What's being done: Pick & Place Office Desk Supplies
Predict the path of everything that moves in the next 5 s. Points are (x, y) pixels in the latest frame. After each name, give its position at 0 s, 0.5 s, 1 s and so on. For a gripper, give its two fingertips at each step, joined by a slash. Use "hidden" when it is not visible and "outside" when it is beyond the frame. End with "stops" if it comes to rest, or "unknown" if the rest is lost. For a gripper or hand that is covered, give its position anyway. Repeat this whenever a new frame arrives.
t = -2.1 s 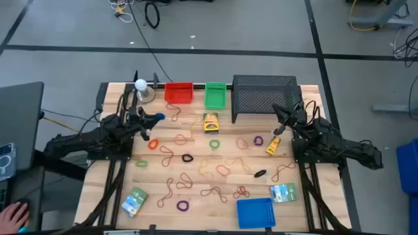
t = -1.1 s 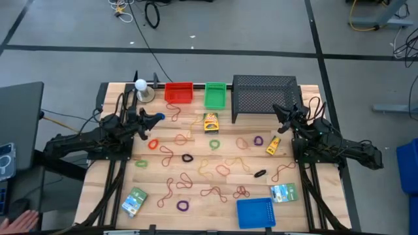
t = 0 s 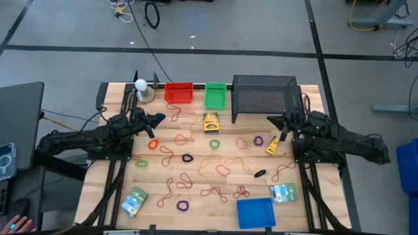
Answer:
blue plastic basket: (255, 213) (255, 213) (255, 213) (255, 213) (255, 215) (254, 214) (252, 214) (245, 191) (237, 163) (235, 150) (237, 151)
robot's right gripper: (266, 120)/(266, 120) (260, 156)/(260, 154) (265, 193)/(263, 186) (263, 202)/(261, 195) (261, 205)/(260, 200) (259, 202)/(259, 201) (257, 202)/(257, 196) (254, 206)/(254, 205) (245, 162)/(245, 162) (244, 151)/(247, 151) (247, 161)/(250, 152)

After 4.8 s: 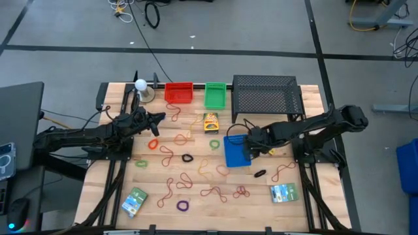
blue plastic basket: (237, 151) (237, 150) (237, 148) (255, 116) (272, 94) (283, 91) (288, 89) (289, 89) (291, 89) stops
robot's right gripper: (253, 153)/(259, 148) (242, 170)/(242, 162) (240, 166)/(240, 165) (256, 127)/(256, 127) (283, 105)/(283, 104) (290, 104)/(290, 103) (291, 104)/(291, 103) (291, 104)/(291, 103) (294, 104)/(294, 102) (294, 102)/(294, 97) (289, 97)/(290, 93)

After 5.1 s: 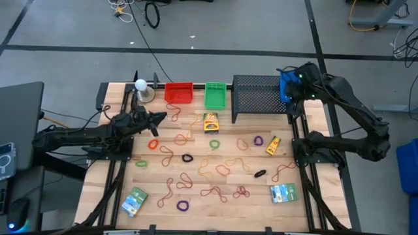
red plastic basket: (178, 93) (178, 93) (178, 93) (178, 93) (178, 93) (178, 93) (178, 93) (179, 96) (187, 104) (206, 127) (225, 142)
robot's left gripper: (167, 112)/(167, 112) (169, 108)/(169, 109) (175, 105)/(175, 105) (178, 101)/(178, 101) (174, 94)/(174, 94) (174, 99)/(177, 103) (176, 101)/(178, 105) (178, 99)/(178, 100) (183, 116)/(183, 116) (199, 136)/(199, 137) (217, 149)/(216, 149)
robot's right gripper: (287, 95)/(289, 91) (267, 87)/(267, 86) (242, 93)/(242, 93) (225, 104)/(225, 104) (224, 103)/(224, 102) (224, 103)/(224, 102) (224, 103)/(224, 102) (224, 103)/(224, 102) (224, 103)/(224, 103) (230, 112)/(230, 111) (236, 121)/(236, 121)

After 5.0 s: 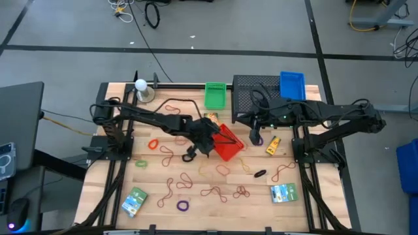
red plastic basket: (225, 142) (227, 146) (229, 149) (231, 152) (231, 152) (231, 152) (233, 147) (245, 119) (256, 91) (265, 88) (268, 88)
robot's left gripper: (217, 149)/(216, 149) (222, 157)/(220, 158) (218, 150)/(217, 153) (212, 136)/(212, 136) (204, 138)/(204, 138) (202, 137)/(202, 137) stops
robot's right gripper: (236, 121)/(236, 121) (236, 129)/(236, 128) (238, 133)/(239, 132) (247, 138)/(246, 138) (248, 152)/(248, 148) (243, 167)/(240, 161) (239, 164)/(239, 164) (245, 150)/(245, 149) (256, 106)/(256, 106) (265, 103)/(265, 103) (266, 103)/(266, 103)

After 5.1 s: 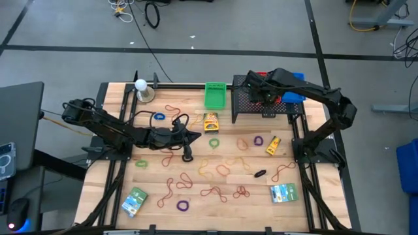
robot's left gripper: (201, 134)/(201, 134) (201, 134)/(201, 135) (201, 134)/(201, 135) (201, 135)/(202, 135) (201, 135)/(202, 135) (201, 135)/(202, 135) (202, 137)/(202, 137) (202, 136)/(202, 136) (201, 128)/(201, 129) (198, 108)/(198, 108) (192, 93)/(195, 94)
robot's right gripper: (266, 103)/(266, 103) (267, 103)/(268, 100) (271, 100)/(273, 94) (284, 91)/(285, 90) (289, 99)/(289, 99) (282, 92)/(283, 92) (275, 89)/(275, 89) (277, 89)/(277, 89) (278, 89)/(278, 88) (270, 89)/(271, 89) (261, 96)/(261, 96)

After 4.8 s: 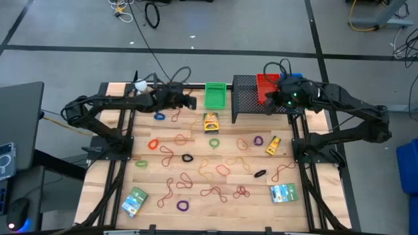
green plastic basket: (215, 95) (215, 95) (215, 95) (216, 101) (217, 110) (218, 122) (220, 133) (222, 145) (231, 156) (233, 168) (233, 168)
robot's left gripper: (194, 97)/(195, 97) (196, 93)/(200, 93) (204, 101)/(209, 101) (203, 102)/(203, 102) (199, 102)/(200, 102) (205, 127)/(205, 128) (206, 139)/(207, 140) (209, 152)/(210, 152) (218, 163)/(220, 164) (215, 162)/(218, 166) (206, 163)/(206, 163)
robot's right gripper: (265, 95)/(265, 95) (260, 96)/(261, 95) (260, 96)/(261, 96) (260, 98)/(260, 98) (259, 99)/(260, 99) (259, 99)/(260, 99) (253, 101)/(253, 101) (248, 109)/(248, 109) (247, 122)/(247, 121) (248, 125)/(248, 125) (230, 148)/(230, 147)

